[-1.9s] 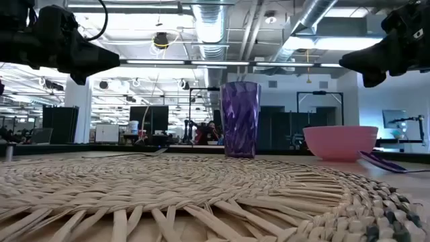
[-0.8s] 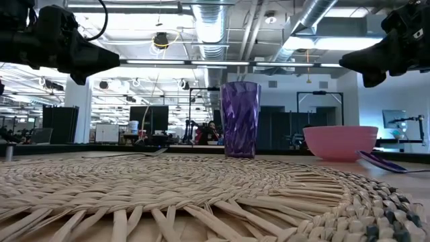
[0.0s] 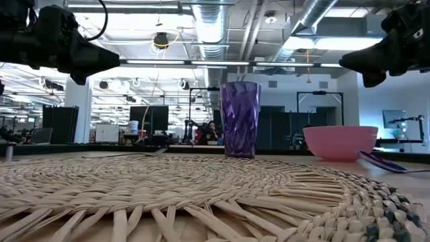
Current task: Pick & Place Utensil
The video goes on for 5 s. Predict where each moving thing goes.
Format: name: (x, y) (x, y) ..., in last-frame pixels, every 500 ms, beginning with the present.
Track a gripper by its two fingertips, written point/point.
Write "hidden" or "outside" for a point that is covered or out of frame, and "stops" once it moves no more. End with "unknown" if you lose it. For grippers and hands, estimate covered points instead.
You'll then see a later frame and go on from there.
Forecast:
robot's left gripper: (120, 62)/(119, 57) (120, 62)/(119, 57) (120, 62)/(119, 57) (120, 59)/(119, 54) (120, 58)/(119, 53) (120, 53)/(118, 46) (117, 26)/(112, 17) (148, 4)/outside (159, 15)/(159, 9) stops
robot's right gripper: (341, 60)/(339, 63) (341, 60)/(339, 63) (341, 60)/(339, 63) (341, 60)/(339, 63) (341, 60)/(339, 63) (341, 60)/(339, 63) (341, 39)/(338, 42) (341, 11)/(337, 19) (315, 51)/(315, 59) (311, 110)/(316, 114) (313, 134)/(320, 135)

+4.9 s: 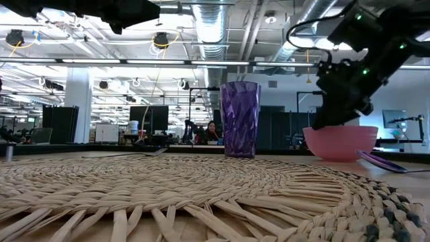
pink bowl: (341, 143) (337, 137) (333, 130) (323, 77) (282, 36) (233, 51) (187, 78) (174, 86) (168, 94) (162, 105) (165, 106)
woven placemat: (158, 195) (158, 195) (158, 195) (158, 195) (158, 195) (158, 195) (147, 194) (134, 193) (130, 193) stops
robot's right gripper: (312, 130)/(319, 131) (318, 138)/(318, 138) (310, 117)/(310, 117) (307, 45)/(307, 45) outside outside (237, 32)/(237, 32) (235, 43)/(224, 52) (231, 40)/(214, 59) outside/(203, 40) (229, 14)/(207, 52)

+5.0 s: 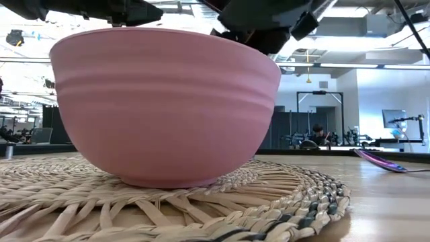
robot's left gripper: (160, 16)/(162, 12) (160, 15)/(162, 12) (160, 15)/(162, 12) (160, 15)/(162, 11) (194, 10)/(193, 4) (230, 41)/(231, 37) (194, 64)/(197, 62) (163, 108)/(166, 108) (142, 137)/(145, 137) (135, 144)/(138, 144) (132, 157)/(136, 158)
robot's right gripper: (229, 14)/(207, 52) (237, 29)/(230, 46) (273, 29)/(268, 38) (297, 43)/(292, 49) (296, 52)/(293, 57) (292, 72)/(290, 76) (289, 84)/(289, 88) (287, 88)/(287, 91) (284, 92)/(285, 95) (282, 96)/(284, 99) (282, 98)/(284, 101)

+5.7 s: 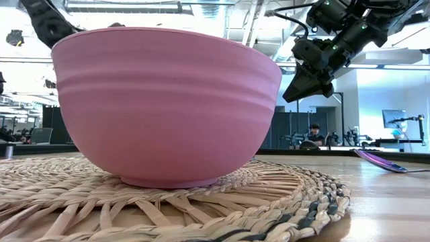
pink bowl: (167, 106) (167, 106) (167, 106) (167, 106) (179, 107) (187, 110) (185, 107) (179, 109) (174, 110) stops
metal fork: hidden (161, 12) (123, 6) (72, 44) (80, 66) (89, 71) (93, 72) (94, 77) (92, 81) stops
robot's left gripper: (150, 134)/(151, 134) (165, 40)/(165, 40) outside (130, 19)/(129, 18) (131, 74)/(131, 72) (134, 76)/(134, 74) (147, 73)/(147, 64) (183, 47)/(184, 36) (200, 12)/(201, 2) (203, 2)/outside (224, 13)/(225, 5)
robot's right gripper: (282, 98)/(284, 101) (281, 97)/(284, 100) (278, 93)/(281, 96) (279, 80)/(280, 85) (268, 43)/(267, 50) (284, 18)/(275, 31) (248, 77)/(240, 87) (250, 77)/(242, 88) outside outside outside

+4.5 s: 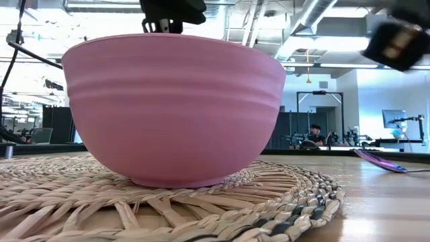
iridescent spoon: (408, 168) (408, 168) (407, 168) (405, 168) (404, 168) (401, 168) (399, 169) (394, 169) (369, 141) (316, 71) (263, 1)
robot's left gripper: (203, 2)/outside (224, 13)/(225, 5) (227, 22)/(229, 15) (225, 14)/(226, 6) (225, 13)/(226, 5) (223, 7)/outside (223, 7)/outside (223, 7)/outside (223, 7)/outside (221, 5)/outside (217, 3)/outside
robot's right gripper: outside outside outside outside outside outside outside outside outside (393, 78)/(392, 78) outside

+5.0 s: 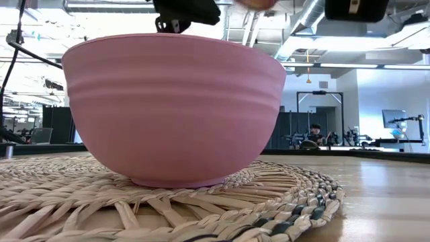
iridescent spoon: (263, 1) (271, 14) (278, 27) (286, 40) (302, 56) (288, 51) (286, 67) (292, 69) stops
robot's left gripper: (217, 3)/outside (172, 38)/(172, 38) (169, 48)/(169, 48) (147, 61)/(147, 61) (153, 54)/(153, 54) (154, 53)/(154, 53) (154, 54)/(154, 53) (155, 53)/(154, 52) (185, 52)/(185, 51) (191, 40)/(191, 40) (191, 17)/(192, 17)
robot's right gripper: outside outside (279, 36)/(280, 37) (273, 41)/(275, 44) (266, 68)/(267, 71) (258, 61)/(262, 69) (246, 60)/(251, 71) (216, 32)/(219, 42) outside (251, 32)/(252, 34) (246, 54)/(247, 55)

